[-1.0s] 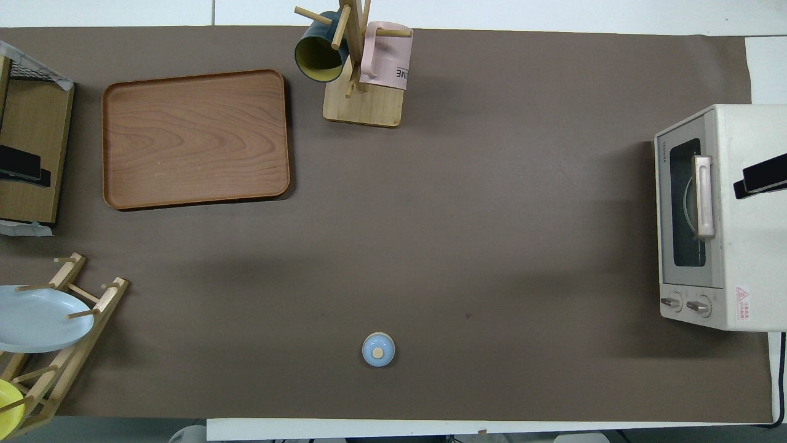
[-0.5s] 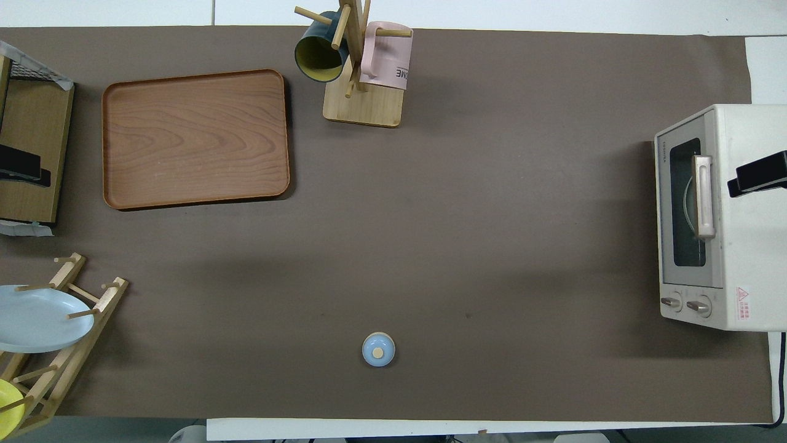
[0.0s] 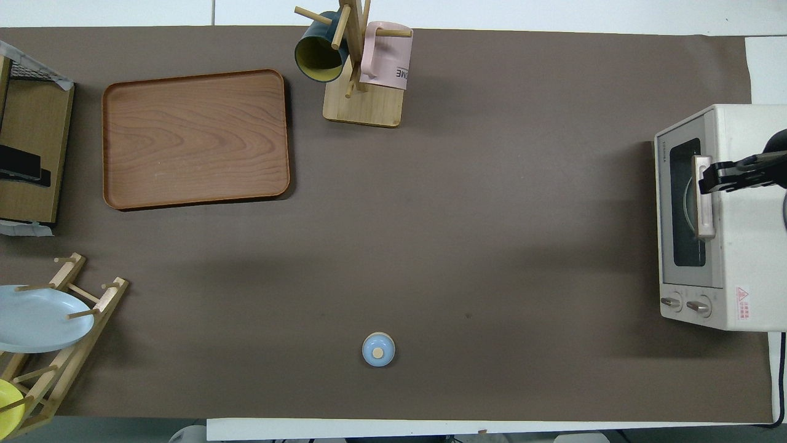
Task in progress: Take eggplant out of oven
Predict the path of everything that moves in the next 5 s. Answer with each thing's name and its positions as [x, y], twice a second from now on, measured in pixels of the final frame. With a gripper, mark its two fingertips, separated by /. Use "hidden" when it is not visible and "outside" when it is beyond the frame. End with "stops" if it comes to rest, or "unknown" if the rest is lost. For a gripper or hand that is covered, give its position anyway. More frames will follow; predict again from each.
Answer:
toaster oven door: [689, 201] [689, 201] [655, 202] [623, 208] stops
pale green plate: hidden hidden hidden [698, 212] hidden [676, 212] hidden hidden [388, 215] stops
robot's left gripper: [41, 178]/outside [41, 178]/outside [41, 178]/outside [41, 178]/outside [41, 178]/outside [41, 178]/outside [41, 178]/outside [34, 180]/outside [1, 186]/outside [42, 182]/outside [266, 171]/[221, 190]
robot's right gripper: [728, 185]/[703, 187] [709, 200]/[709, 200] [628, 189]/[627, 189] [574, 183]/[574, 184] [660, 180]/[627, 179] [646, 198]/[618, 197] [633, 202]/[631, 202] [509, 185]/[507, 185] [343, 199]/[340, 199] [390, 172]/[368, 166] [521, 182]/[519, 181]

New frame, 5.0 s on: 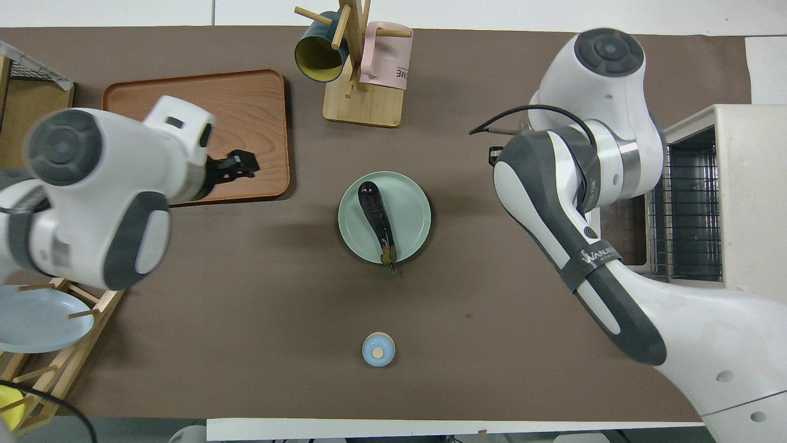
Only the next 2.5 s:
toaster oven door: [620, 209] [620, 209] [630, 206] [679, 201] [689, 201] [689, 201]
dark purple eggplant: [378, 221] [385, 223] [379, 222] [230, 162] [184, 144] [186, 145]
robot's left gripper: [257, 171]/[211, 190] [384, 205]/[343, 220] [378, 203]/[359, 210] [237, 137]/[216, 144] [196, 126]/[174, 129] [94, 143]/[32, 154]
robot's right gripper: [519, 180]/[515, 179] [559, 207]/[559, 207] [582, 202]/[581, 202] [695, 183]/[675, 186] outside/[735, 196] outside/[729, 198]

